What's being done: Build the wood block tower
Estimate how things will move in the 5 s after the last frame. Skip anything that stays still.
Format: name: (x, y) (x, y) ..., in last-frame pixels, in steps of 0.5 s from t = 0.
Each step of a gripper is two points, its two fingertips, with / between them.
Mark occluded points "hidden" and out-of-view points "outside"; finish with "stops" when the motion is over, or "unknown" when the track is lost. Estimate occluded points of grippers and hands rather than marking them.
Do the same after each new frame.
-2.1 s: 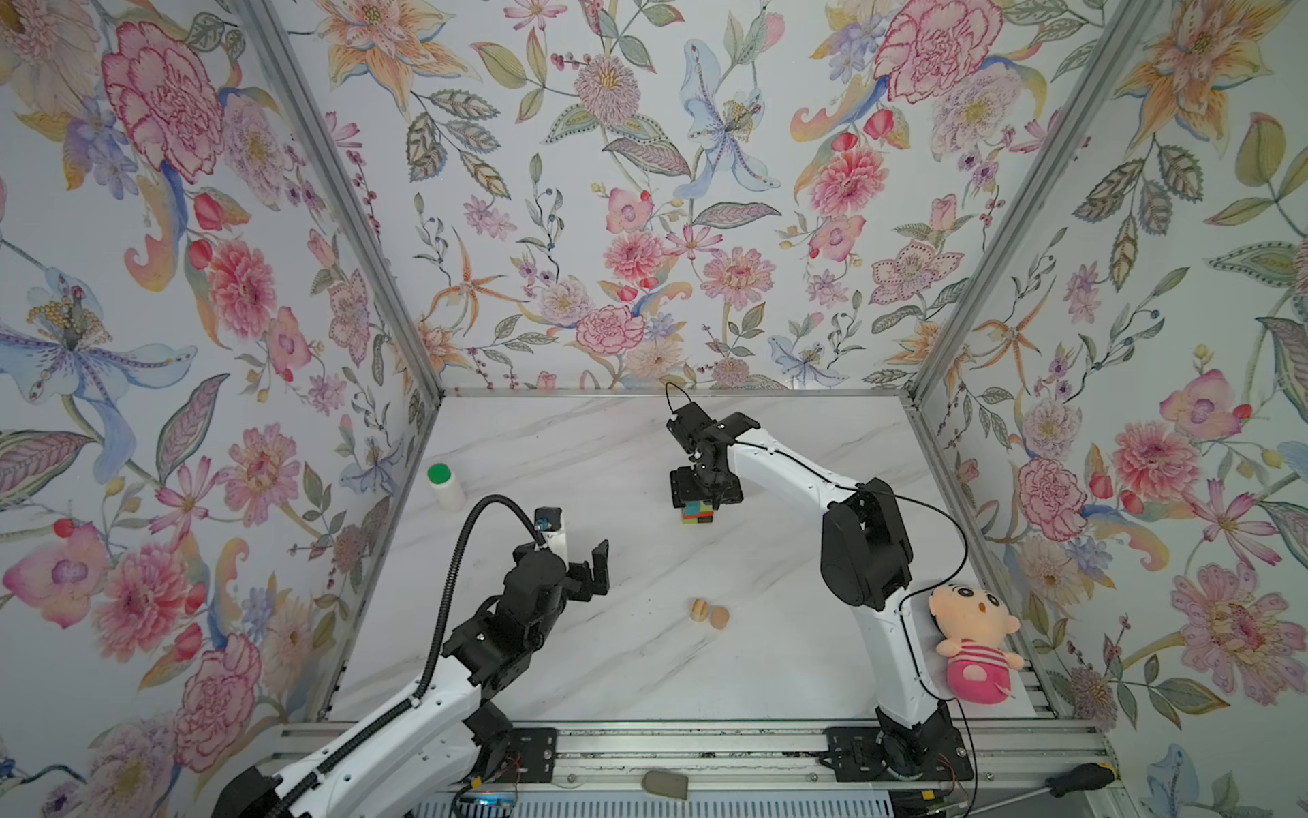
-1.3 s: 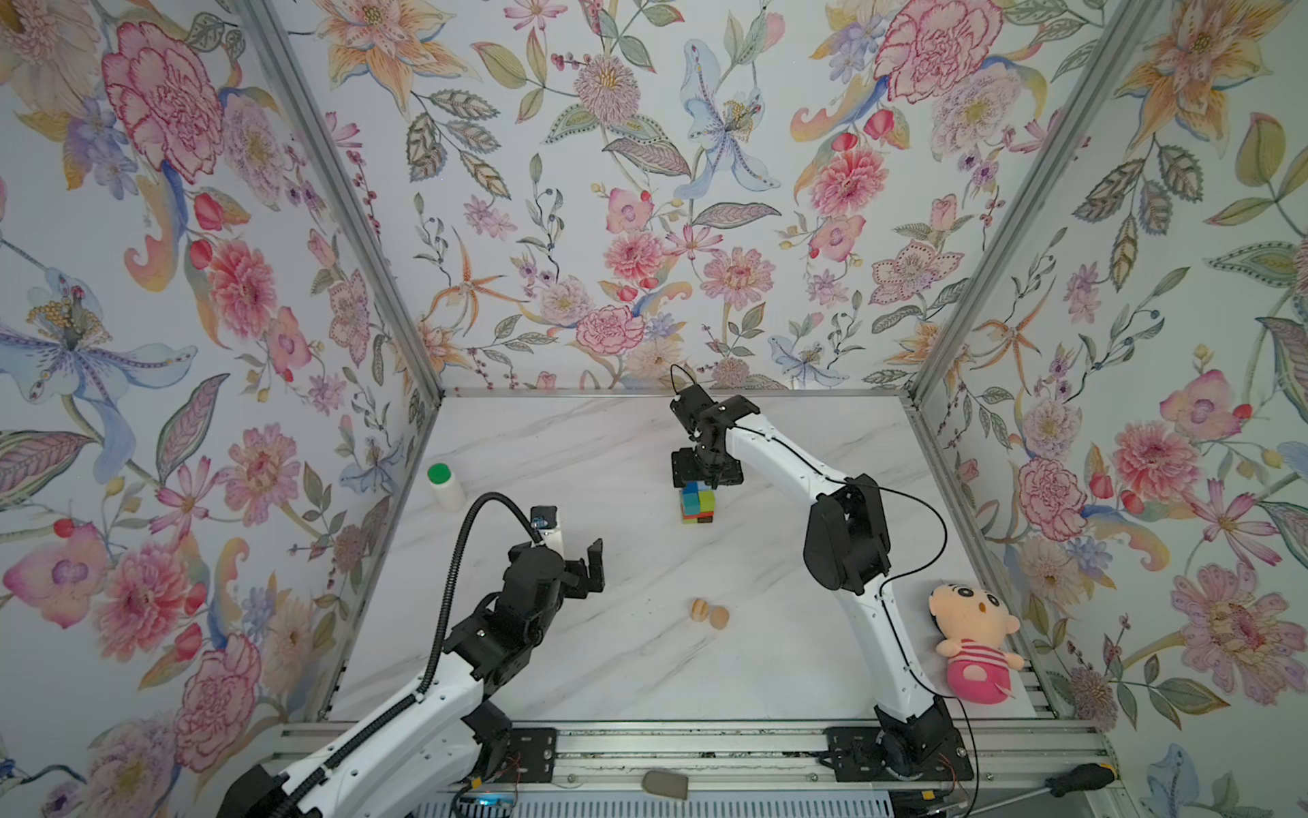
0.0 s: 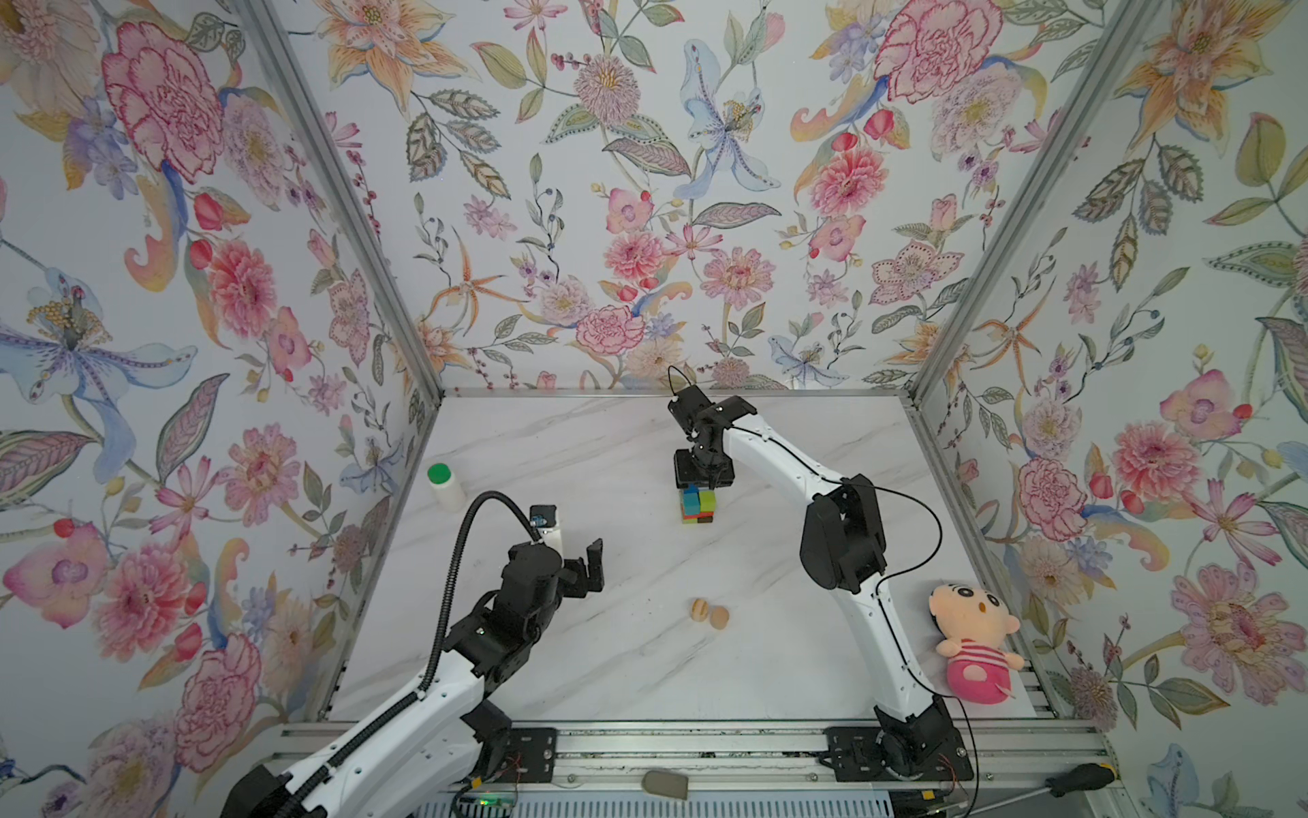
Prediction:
robot's left gripper: (547, 540)/(600, 542) (546, 540)/(600, 542) (546, 540)/(599, 542) (546, 541)/(599, 543) (604, 568)/(658, 584) (636, 603)/(692, 627) (623, 595)/(680, 616) (596, 584)/(652, 598) (596, 578)/(650, 594) (589, 579)/(642, 594) (586, 579)/(639, 593)
robot's right gripper: (682, 486)/(710, 484) (677, 486)/(709, 485) (671, 485)/(709, 483) (673, 475)/(717, 470) (721, 550)/(765, 546) (750, 582)/(792, 578) (749, 591)/(786, 587) (729, 619)/(758, 613) (715, 616)/(740, 610) (710, 617)/(733, 611) (710, 616)/(730, 611)

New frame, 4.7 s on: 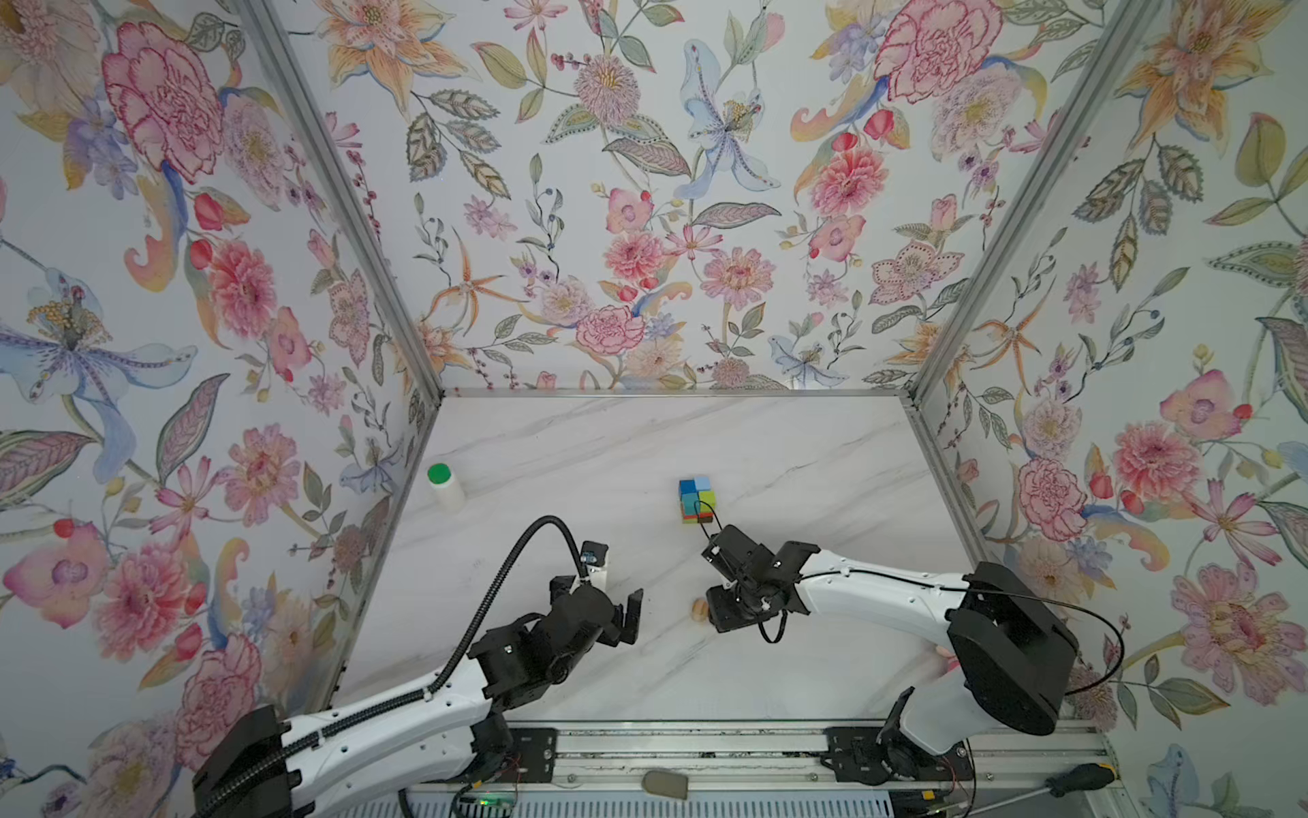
robot's left gripper: (588, 578)/(641, 592) (585, 578)/(638, 593) (583, 578)/(636, 592) (578, 574)/(631, 588) (575, 557)/(628, 570) (572, 549)/(624, 562) stops
robot's right gripper: (710, 619)/(732, 613) (710, 618)/(730, 613) (714, 616)/(729, 612) (713, 585)/(727, 581) (701, 500)/(715, 497) (685, 481)/(698, 478) (687, 479)/(700, 475) (689, 474)/(702, 471) (684, 479)/(697, 475) (678, 482)/(699, 476) (673, 474)/(700, 466)

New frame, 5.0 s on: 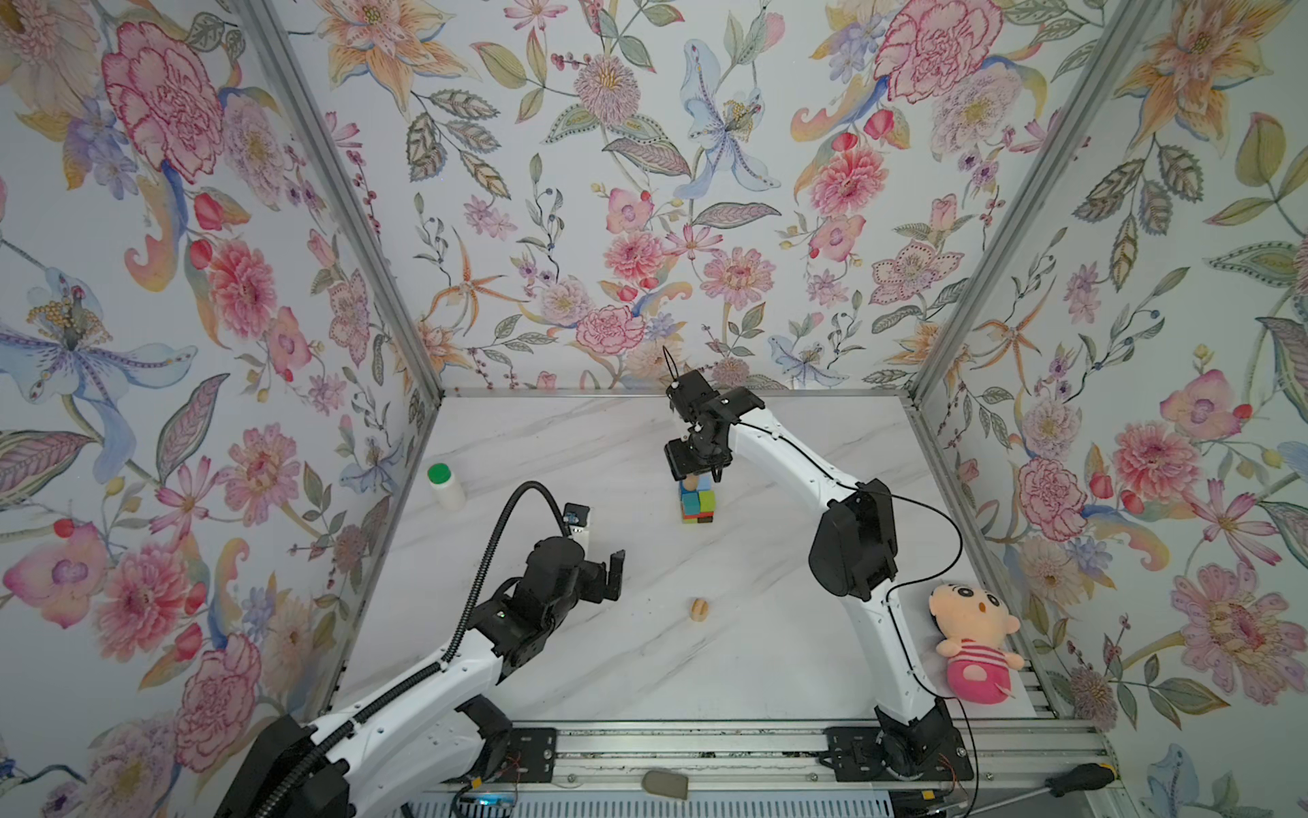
robot's left gripper: (571, 543)/(623, 554) (578, 553)/(630, 565) (588, 595)/(639, 609) (584, 609)/(635, 622) (581, 610)/(633, 622) (581, 609)/(632, 622) (580, 607)/(631, 621) (587, 574)/(639, 588) (603, 541)/(654, 558) stops
robot's right gripper: (672, 473)/(700, 465) (675, 498)/(703, 488) (700, 575)/(725, 565) (690, 596)/(713, 587) (684, 610)/(705, 602) (687, 615)/(706, 608) (696, 613)/(710, 607) (717, 537)/(732, 534) (711, 493)/(725, 491) stops

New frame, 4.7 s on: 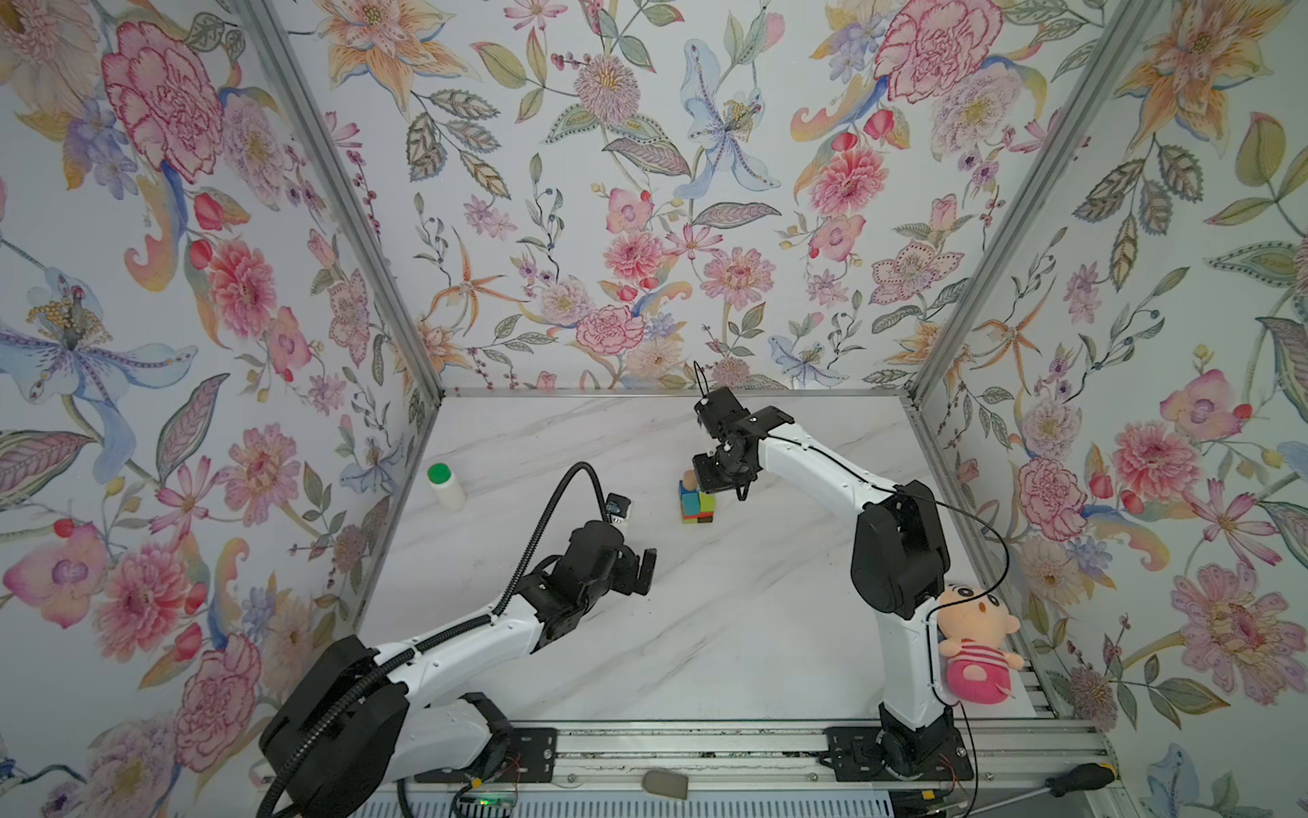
robot's left gripper: (605, 536)/(654, 553) (603, 535)/(652, 551) (599, 535)/(649, 550) (597, 534)/(647, 549) (594, 533)/(644, 548) (574, 522)/(627, 533) (530, 514)/(589, 514) (493, 504)/(553, 498) (460, 496)/(517, 487) (448, 505)/(505, 494) (462, 509)/(517, 502)
robot's right gripper: (703, 485)/(717, 483) (702, 490)/(715, 488) (700, 489)/(714, 486) (695, 490)/(713, 486) (687, 491)/(720, 483) (699, 472)/(748, 461) (770, 500)/(825, 493) (813, 531)/(871, 529) (853, 519)/(910, 530) (858, 507)/(912, 519) (846, 507)/(898, 515)

